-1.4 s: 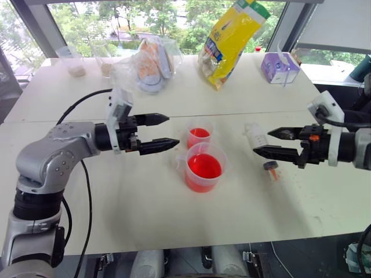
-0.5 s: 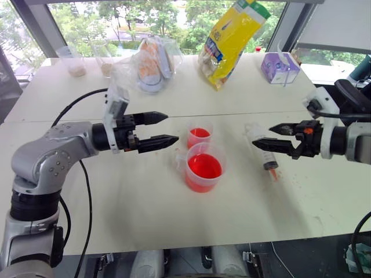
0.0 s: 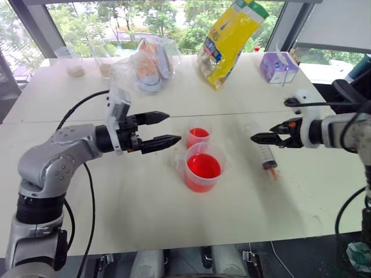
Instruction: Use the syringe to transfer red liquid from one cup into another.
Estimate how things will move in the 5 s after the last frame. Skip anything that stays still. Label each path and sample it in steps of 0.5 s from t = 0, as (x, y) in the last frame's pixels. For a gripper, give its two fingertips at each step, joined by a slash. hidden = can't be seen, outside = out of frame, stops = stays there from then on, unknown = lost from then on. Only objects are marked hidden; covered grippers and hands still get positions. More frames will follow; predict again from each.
clear plastic syringe: (261, 148) (261, 141) (261, 134) (248, 78) (219, 121) (206, 144) (208, 145) (207, 145) (206, 147) (205, 147) (208, 146)
left gripper: (170, 115)/(181, 137) (170, 114)/(182, 137) (170, 113)/(182, 136) (176, 94)/(187, 119) (191, 86)/(198, 112) (195, 97)/(201, 124) (201, 98)/(207, 125) (198, 99)/(203, 126) (189, 93)/(195, 120) (189, 93)/(195, 119) (201, 100)/(205, 117)
right gripper: (250, 138)/(269, 130) (247, 132)/(261, 125) (243, 125)/(253, 121) (231, 64)/(250, 56) (205, 114)/(221, 102) (192, 139)/(208, 127) (193, 140)/(208, 127) (192, 141)/(208, 128) (191, 143)/(206, 129) (191, 144)/(206, 130) (193, 142)/(209, 128)

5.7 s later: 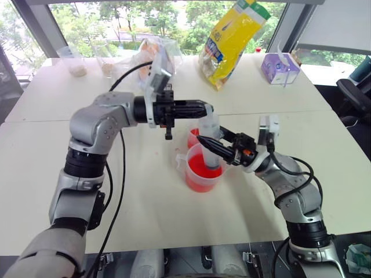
clear plastic syringe: (211, 142) (209, 139) (206, 139) (206, 122) (212, 79) (209, 82) (208, 90) (206, 98) (205, 101) (205, 102) (219, 100)
left gripper: (210, 105)/(213, 109) (208, 99)/(209, 105) (203, 95)/(202, 104) (185, 88)/(192, 106) (171, 86)/(181, 106) (183, 70)/(193, 88) (197, 64)/(205, 75) (212, 58)/(216, 63) (209, 65)/(214, 69) (208, 69)/(213, 73) (197, 78)/(204, 85)
right gripper: (197, 136)/(212, 125) (195, 136)/(210, 124) (192, 139)/(208, 126) (193, 121)/(208, 109) (200, 75)/(216, 68) (196, 77)/(212, 71) (195, 86)/(211, 78) (194, 94)/(209, 86) (193, 94)/(209, 85) (193, 93)/(209, 85) (206, 90)/(222, 83)

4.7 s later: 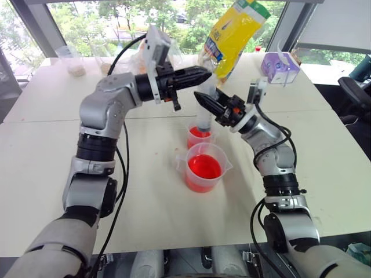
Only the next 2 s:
clear plastic syringe: (205, 101) (228, 99) (250, 97) (267, 129) (274, 163)
left gripper: (208, 69)/(212, 74) (190, 83)/(198, 93) (173, 97)/(184, 113) (168, 108)/(180, 128) (170, 114)/(182, 136)
right gripper: (194, 92)/(209, 84) (215, 89)/(230, 83) (236, 86)/(251, 81) (251, 118)/(262, 115) (253, 151)/(274, 148)

